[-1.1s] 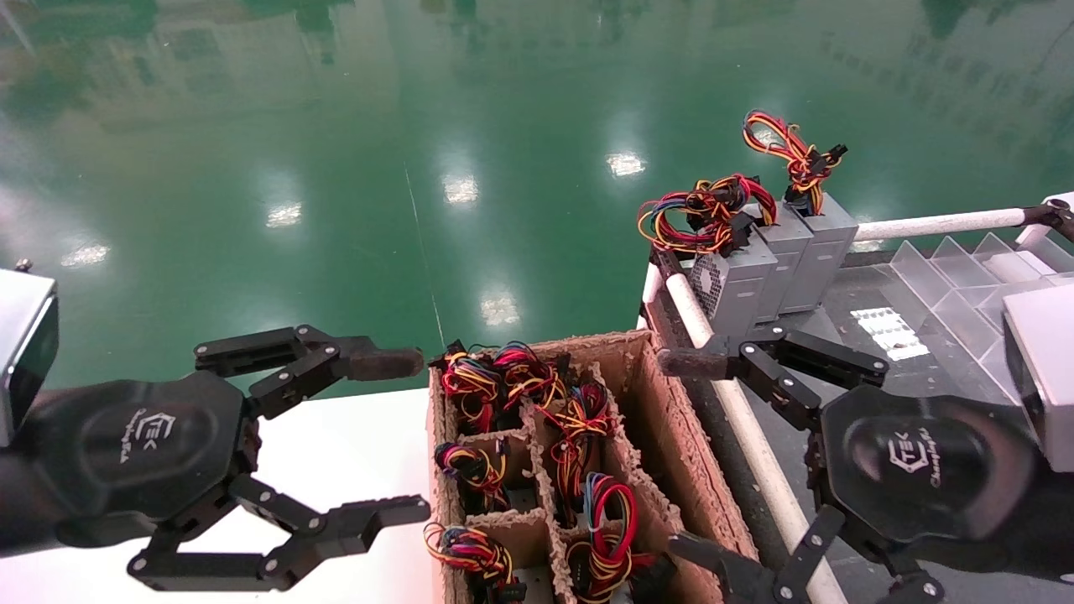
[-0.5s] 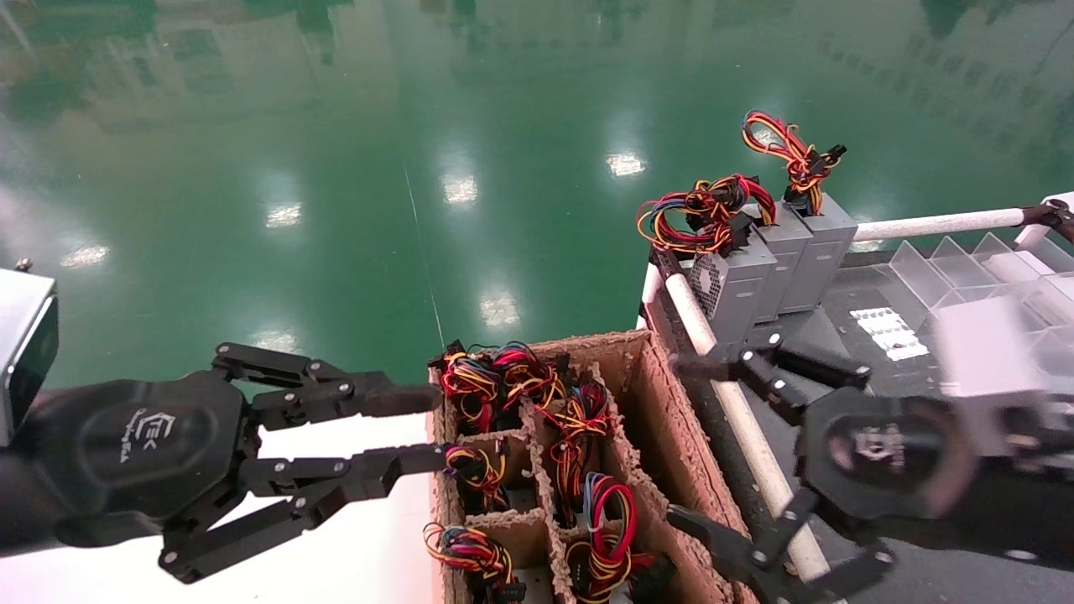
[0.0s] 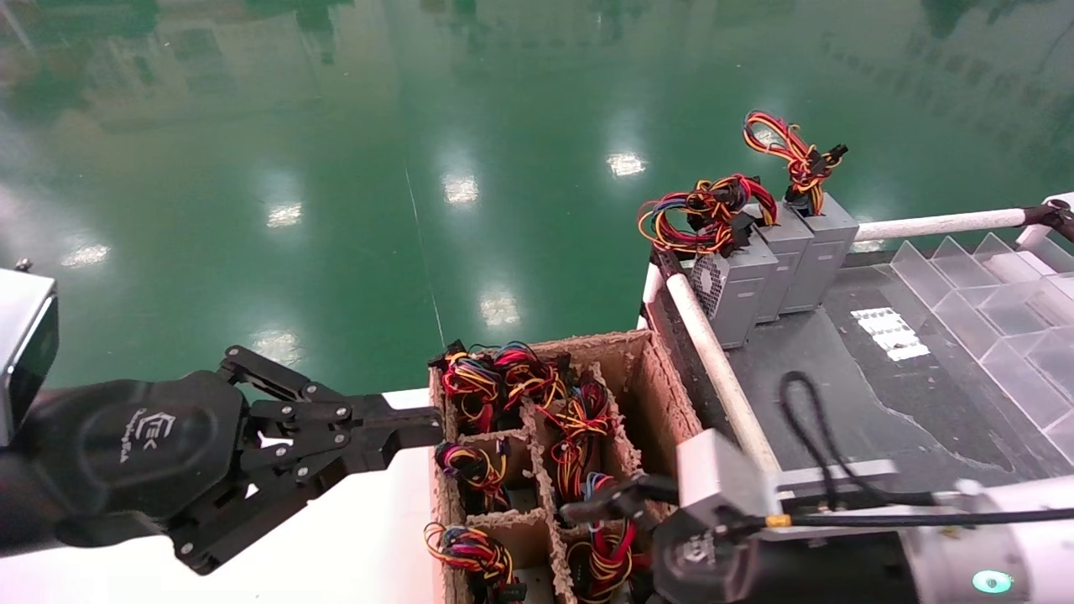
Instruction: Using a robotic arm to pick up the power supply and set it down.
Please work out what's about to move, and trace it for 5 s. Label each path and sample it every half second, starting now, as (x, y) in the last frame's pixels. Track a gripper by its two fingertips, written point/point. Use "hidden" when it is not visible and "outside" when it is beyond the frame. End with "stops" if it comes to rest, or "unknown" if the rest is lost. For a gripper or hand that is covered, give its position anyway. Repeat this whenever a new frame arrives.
gray power supply with colored cables: hidden hidden hidden hidden hidden hidden hidden hidden (681, 305) (788, 313) (864, 334)
robot's left gripper: (444, 439)/(443, 418) (444, 433)/(444, 424) (443, 441)/(443, 415) (436, 474)/(436, 388) (417, 516)/(419, 359) (406, 533)/(411, 350) stops
robot's right gripper: outside/(567, 539) outside outside outside outside outside outside (509, 475)/(511, 469) (646, 259)/(648, 255) (850, 132)/(852, 129) (937, 176)/(940, 174)

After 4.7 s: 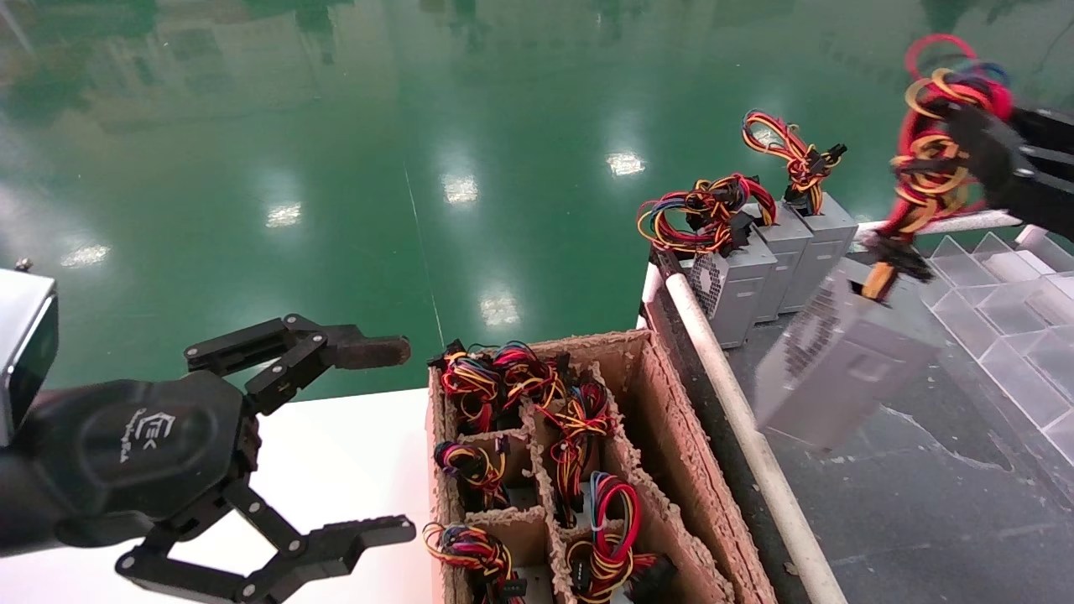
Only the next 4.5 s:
gray power supply with colored cables: (859, 319) (868, 344) (814, 357) (779, 326) (751, 300) (745, 299) (751, 308) (752, 319) stops
robot's right gripper: (912, 133)/(915, 130) (913, 209)/(915, 207) (829, 225)/(831, 223) (768, 194)/(771, 192) (746, 176)/(749, 174) (735, 188)/(737, 186) (732, 217)/(735, 214) (743, 235)/(754, 223) (759, 216)/(787, 186) (755, 239)/(790, 188)

